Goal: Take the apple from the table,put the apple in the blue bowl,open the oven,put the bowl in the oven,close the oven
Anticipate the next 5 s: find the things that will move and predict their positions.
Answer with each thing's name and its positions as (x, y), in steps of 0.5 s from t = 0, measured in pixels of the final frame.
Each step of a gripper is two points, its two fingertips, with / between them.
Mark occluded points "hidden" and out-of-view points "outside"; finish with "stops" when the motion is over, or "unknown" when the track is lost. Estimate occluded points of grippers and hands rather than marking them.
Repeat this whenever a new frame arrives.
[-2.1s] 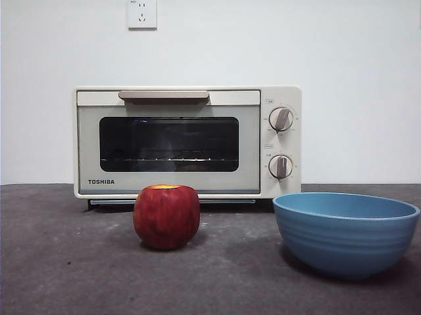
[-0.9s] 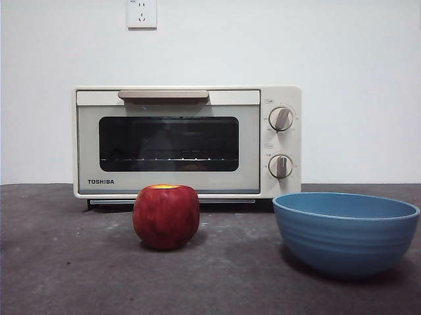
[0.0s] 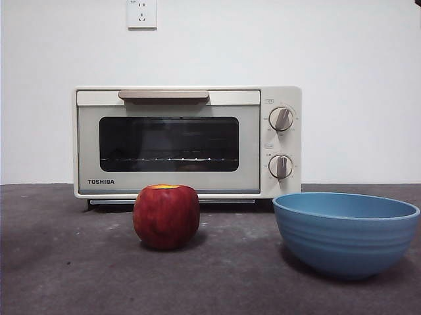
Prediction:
red apple: (166, 217) (166, 217) (166, 217) (166, 217) (166, 217) (166, 217) (168, 216) (172, 213) (227, 166) (325, 136) (338, 200)
right gripper: (389, 0)/(417, 3) (381, 0)/(413, 5) (364, 1)/(403, 63) (260, 35)/(310, 86) (171, 103)/(230, 127) (131, 178)/(194, 181) (132, 211)/(196, 205) (140, 222)/(200, 213) (196, 179)/(259, 170) (293, 151)/(362, 135) (302, 210)/(370, 197)

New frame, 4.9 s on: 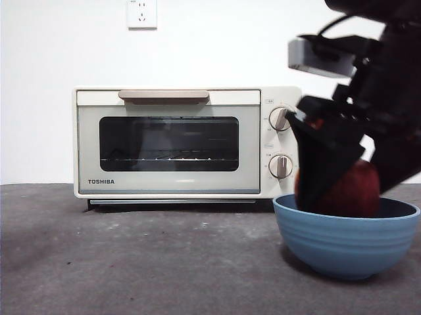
red apple: (337, 195) (340, 220) (340, 226) (340, 226) (340, 226) (340, 226) (340, 226) (340, 226) (340, 226) (340, 226) (325, 194)
blue bowl: (346, 235) (347, 236) (347, 236) (347, 236) (347, 236) (347, 236) (347, 236) (347, 236) (347, 236) (347, 236) (330, 204)
oven door with glass window: (168, 142) (168, 142) (168, 142) (168, 142) (168, 142) (164, 157) (155, 193) (153, 203) stops
left gripper: outside outside (34, 23)/(38, 18) (110, 43)/(113, 39) (151, 78)/(154, 75) (151, 106)/(155, 104) (141, 141)/(146, 138) (120, 48)/(125, 45) (30, 57)/(36, 51) (3, 70)/(7, 66) (2, 71)/(6, 66)
right gripper: (303, 209)/(372, 196) (300, 214)/(363, 205) (362, 139)/(408, 131) (410, 159)/(420, 152) (419, 166)/(420, 160) (414, 164)/(420, 159) (404, 161)/(420, 158) (399, 169)/(420, 168) (380, 197)/(420, 205) (384, 218)/(412, 224) (376, 191)/(393, 194)

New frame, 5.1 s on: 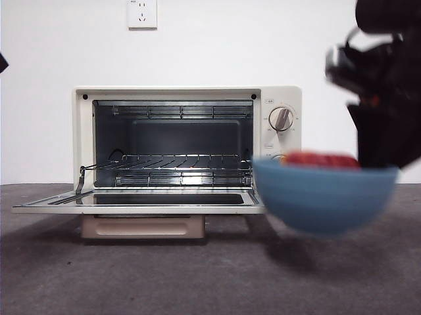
red apple: (321, 185) (218, 118) (189, 126) (189, 132) (193, 135) (194, 140) stops
blue bowl: (325, 196) (218, 128) (190, 134) (190, 138) (193, 141) (195, 145) stops
left gripper: (2, 71)/(7, 65) (3, 70)/(10, 63) (3, 71)/(9, 64) (2, 71)/(7, 66) (1, 72)/(4, 68) (1, 72)/(4, 68) (1, 72)/(4, 68) (6, 88)/(10, 84) (14, 114)/(18, 108) (9, 169)/(13, 164) (27, 226)/(31, 221)
right gripper: (374, 183)/(388, 185) (258, 122)/(266, 126) (225, 133)/(230, 136) (222, 137)/(227, 141) (224, 138)/(230, 143) (220, 134)/(233, 142) (221, 123)/(235, 127) (241, 64)/(255, 67) (266, 0)/(281, 2) (317, 24)/(333, 28) (359, 0)/(373, 0)

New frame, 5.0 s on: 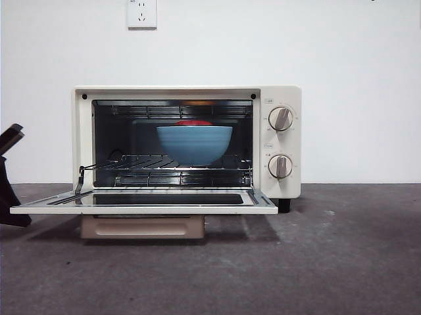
blue bowl: (195, 145) (196, 142) (198, 134) (199, 140) stops
oven door with glass window: (153, 204) (155, 188) (163, 147) (170, 142) stops
left gripper: (26, 226)/(30, 220) (54, 208)/(58, 203) (84, 158)/(87, 154) (83, 130)/(85, 126) (65, 70)/(68, 65) (32, 40)/(36, 33) (26, 38)/(30, 31) (26, 30)/(30, 24) outside outside outside
right gripper: (359, 0)/(373, 0) (360, 0)/(375, 1) (364, 0)/(379, 4) (360, 3)/(376, 9) (312, 20)/(328, 28) (290, 30)/(301, 37) (301, 34)/(307, 39) (304, 34)/(308, 39) stops

